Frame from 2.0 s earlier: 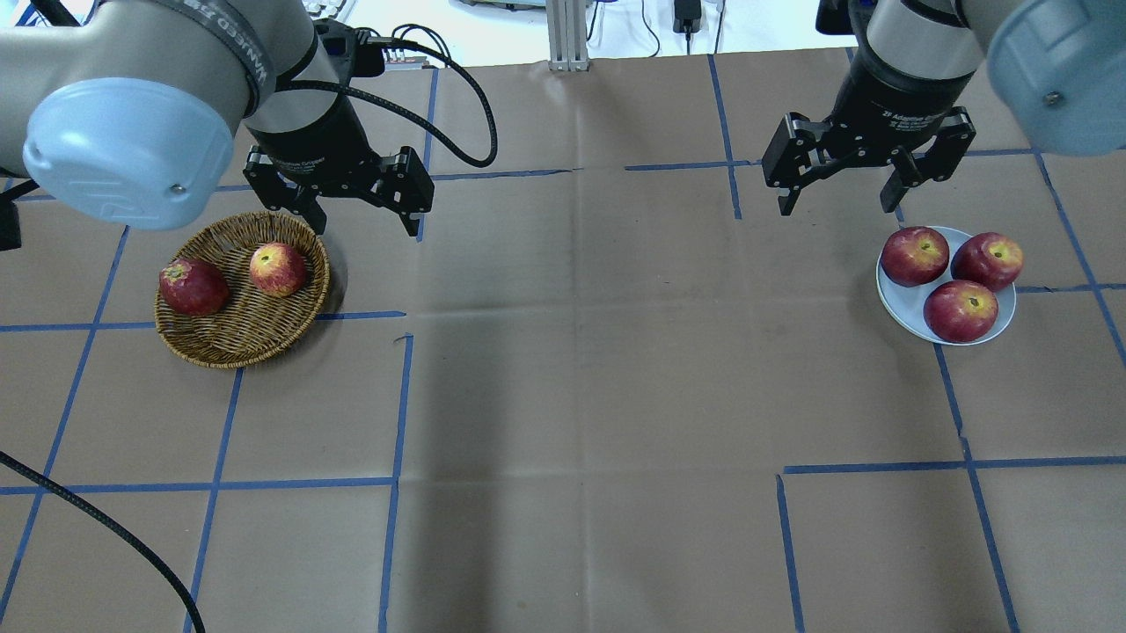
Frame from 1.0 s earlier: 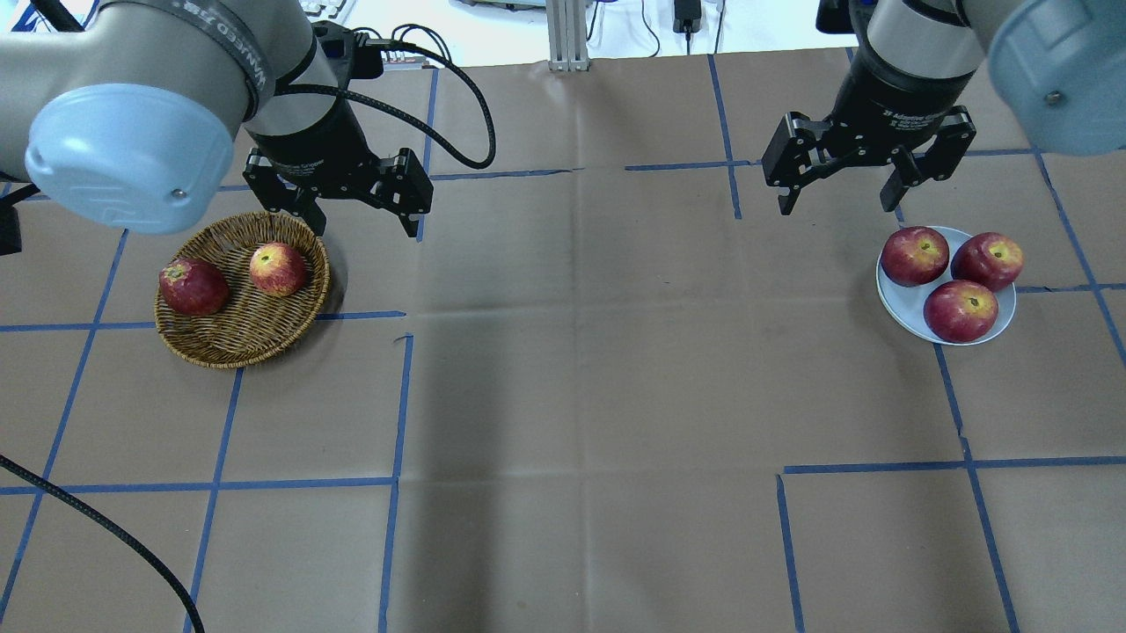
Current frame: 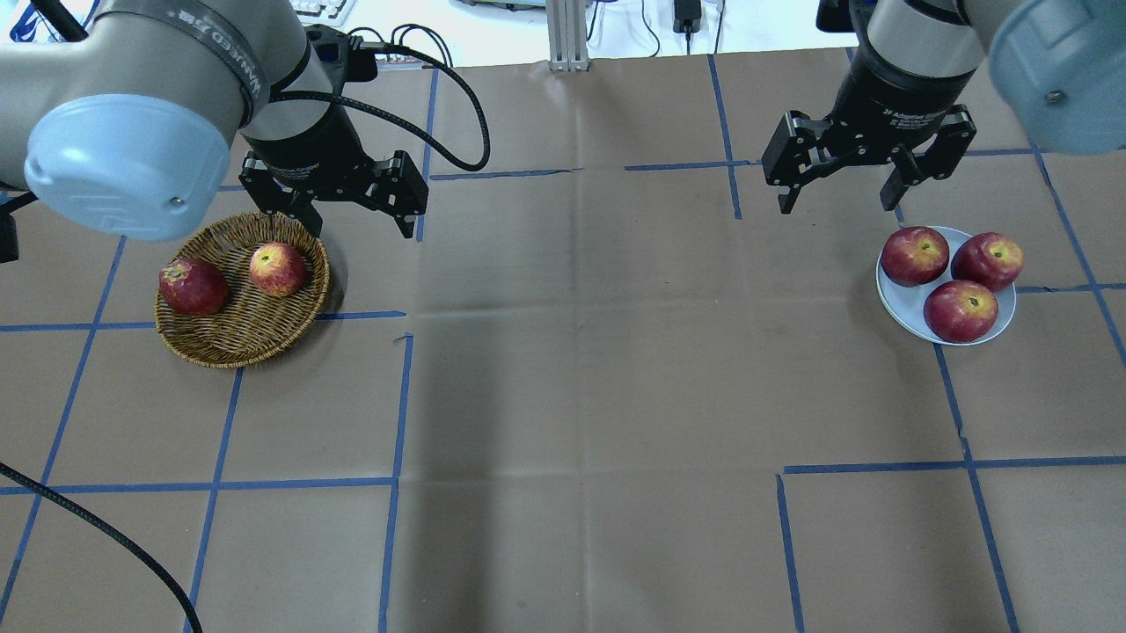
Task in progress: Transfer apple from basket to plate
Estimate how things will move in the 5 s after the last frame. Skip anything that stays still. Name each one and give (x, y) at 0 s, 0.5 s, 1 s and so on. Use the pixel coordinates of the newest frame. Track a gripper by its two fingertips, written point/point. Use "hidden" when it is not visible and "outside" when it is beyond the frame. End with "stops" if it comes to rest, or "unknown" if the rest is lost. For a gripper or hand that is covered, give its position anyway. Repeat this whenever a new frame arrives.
red-yellow apple: (276, 269) (276, 269) (276, 269) (276, 269) (276, 269) (276, 269) (276, 269) (274, 264) (268, 250) (291, 225) (401, 243)
robot's left gripper: (325, 230)/(408, 230) (278, 225)/(358, 226) (241, 221)/(310, 225) (234, 247)/(296, 247) (242, 246)/(299, 255) (255, 260)/(307, 275) (262, 264)/(307, 283) (268, 262)/(302, 280) (264, 246)/(291, 262) (278, 216)/(311, 228) (405, 244)/(441, 248)

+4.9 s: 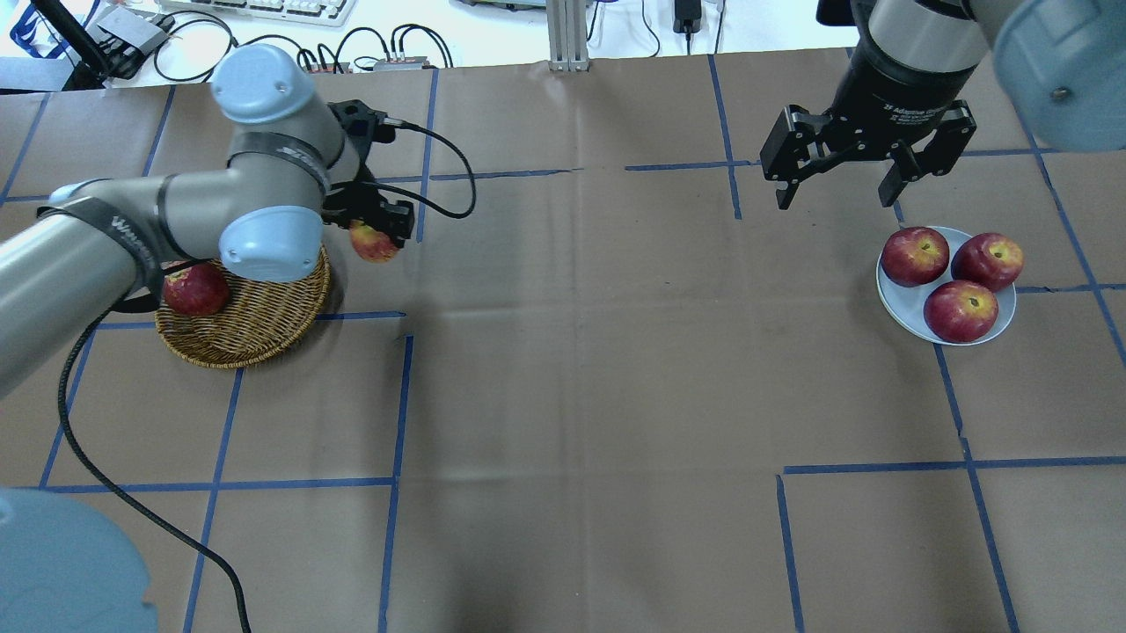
red-yellow apple: (377, 236) (503, 276) (581, 304) stops
robot's left gripper: (378, 237)/(414, 242) (515, 290)/(552, 293) (560, 301)/(598, 301) (561, 301)/(601, 302) (552, 280)/(610, 279) (469, 204)/(538, 204) (336, 191)/(416, 192) (263, 229)/(355, 233) (239, 228)/(337, 235) (239, 249)/(337, 256) (240, 255)/(338, 263)
robot's right gripper: (786, 200)/(880, 198) (787, 200)/(881, 198) (786, 200)/(880, 198) (786, 201)/(880, 199) (786, 201)/(880, 199) (786, 203)/(880, 201) (779, 196)/(873, 196) (681, 200)/(770, 200) (576, 215)/(654, 218) (557, 245)/(624, 247) (561, 279)/(623, 282)

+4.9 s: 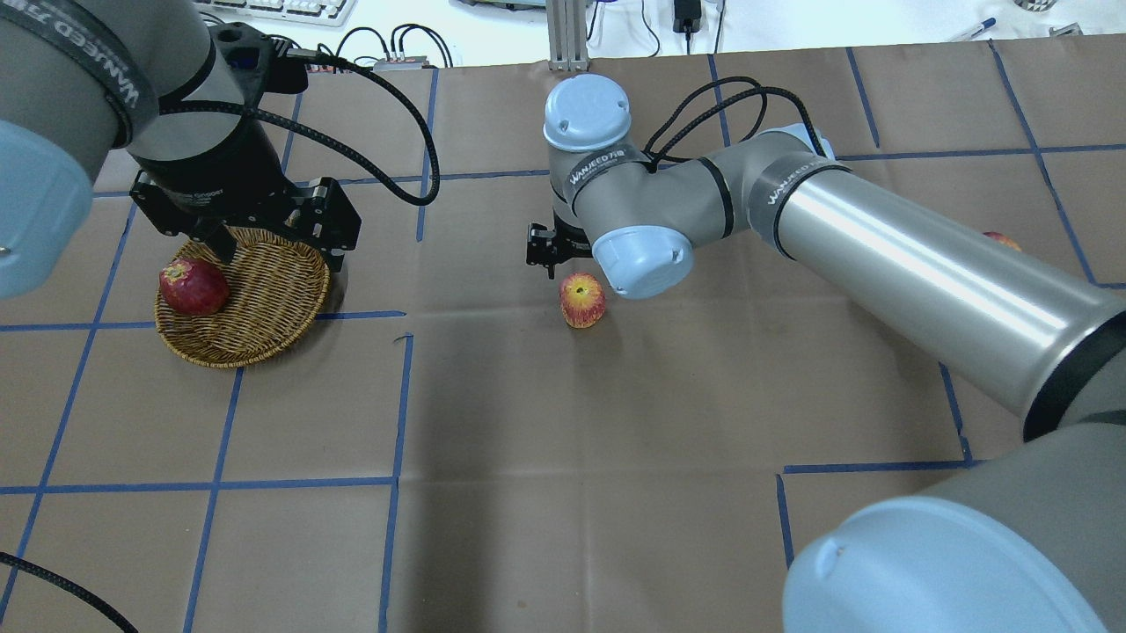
red-yellow apple: (582, 301) (582, 301) (580, 299) (587, 269) (727, 235) (909, 212) (973, 228) (993, 241) (983, 256) stops
robot's right gripper: (559, 272)/(622, 275) (564, 297)/(624, 299) (562, 301)/(609, 304) (567, 267)/(604, 269) (680, 214)/(723, 215) (876, 215)/(923, 213) (977, 234)/(1021, 231) (976, 243)/(1016, 238) (963, 259)/(1003, 255) (965, 244)/(1035, 237) (990, 201)/(1071, 193)

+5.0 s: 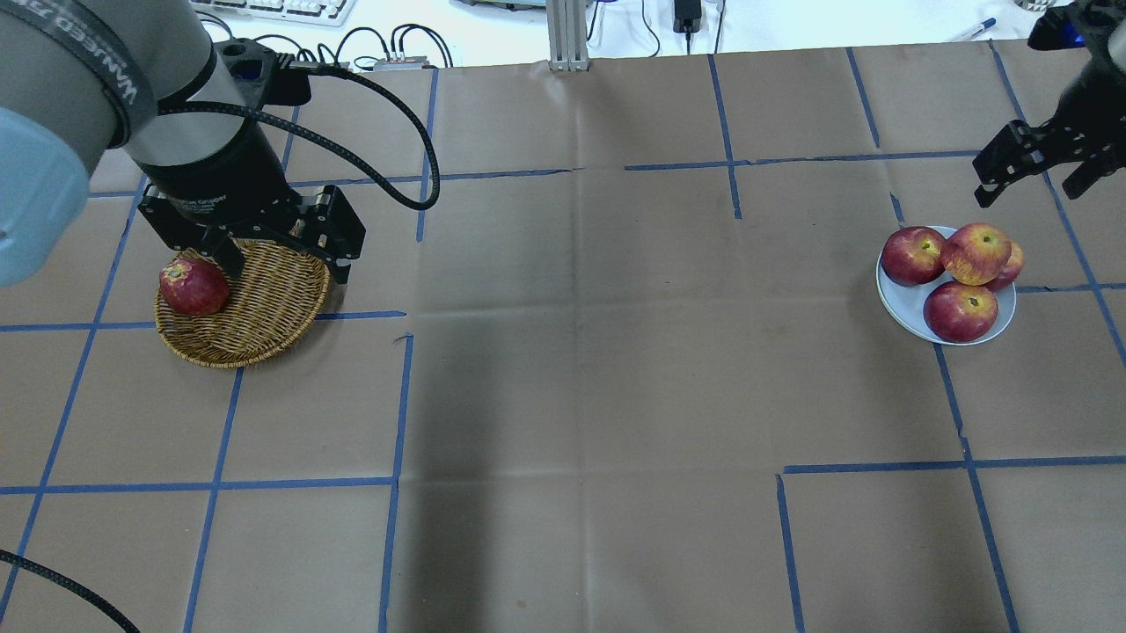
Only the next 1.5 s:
robot's right gripper: (986, 198)/(1068, 191) (880, 201)/(973, 192) (809, 225)/(902, 213) (805, 229)/(898, 217)

